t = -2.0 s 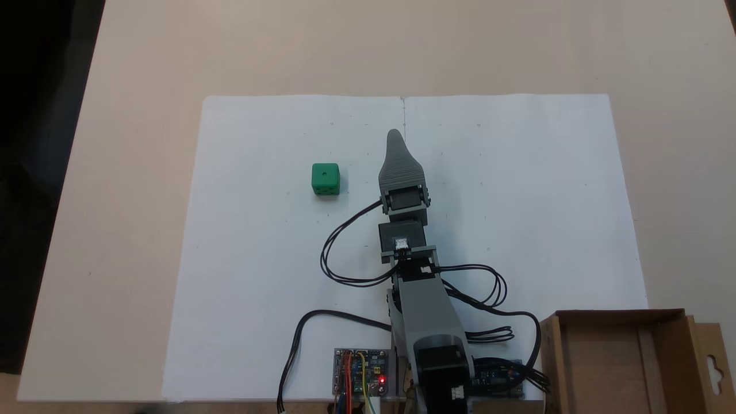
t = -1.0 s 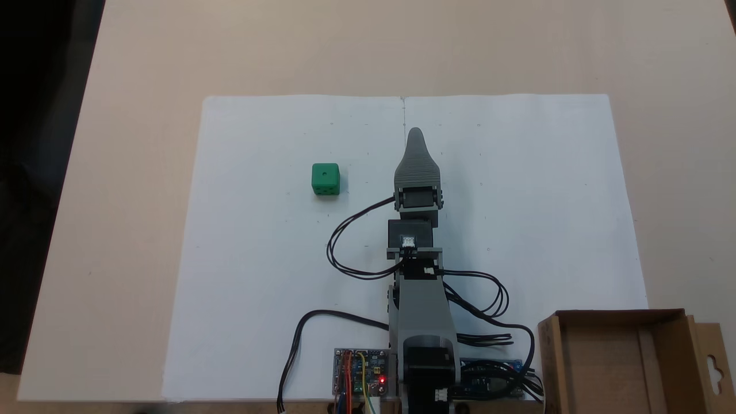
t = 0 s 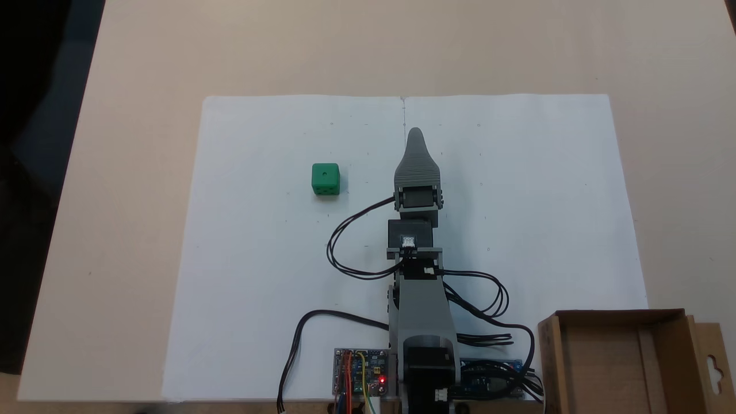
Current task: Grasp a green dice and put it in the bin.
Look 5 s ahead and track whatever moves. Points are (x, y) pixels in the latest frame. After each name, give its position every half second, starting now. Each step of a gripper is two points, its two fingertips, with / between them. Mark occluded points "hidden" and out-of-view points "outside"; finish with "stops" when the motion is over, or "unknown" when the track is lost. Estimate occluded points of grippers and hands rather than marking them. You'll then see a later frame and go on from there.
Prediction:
gripper: (417, 132)/(416, 148) (415, 97)/(415, 125) (414, 100)/(411, 138) (414, 123)/(404, 162) (363, 133)/(358, 172) (331, 138)/(328, 174) (322, 144)/(319, 179) (320, 148)/(316, 182) (322, 154)/(318, 187) (323, 163)/(320, 192) (323, 171)/(320, 188)

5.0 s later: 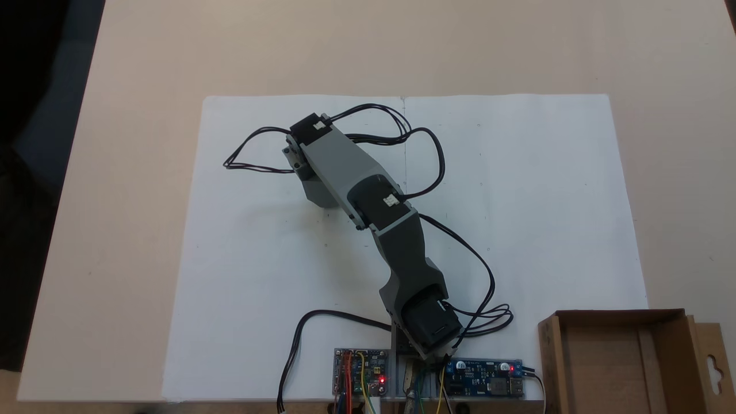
gripper: (323, 171)/(320, 188) (358, 135)/(350, 152) (439, 102)/(424, 117) (550, 125)/(531, 139) (670, 222)/(644, 232) (710, 346)/(681, 351) (702, 367)/(662, 374) outside/(686, 321) (653, 109)/(611, 142) (481, 105)/(465, 143) (425, 131)/(418, 167)

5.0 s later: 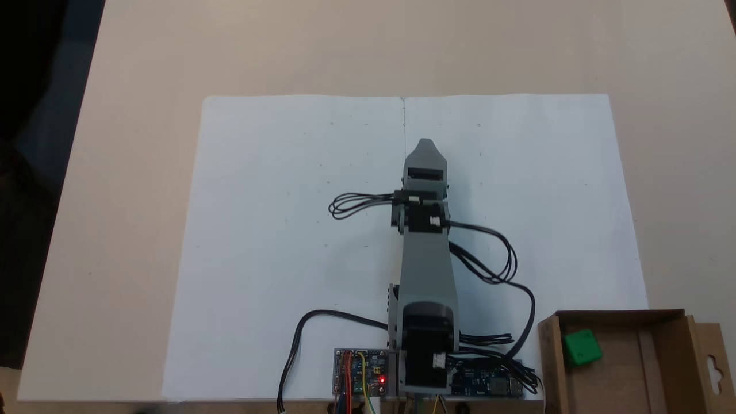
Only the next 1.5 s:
gripper: (425, 131)/(418, 167) (420, 148)/(413, 178) (421, 136)/(414, 157) (422, 134)/(415, 156)

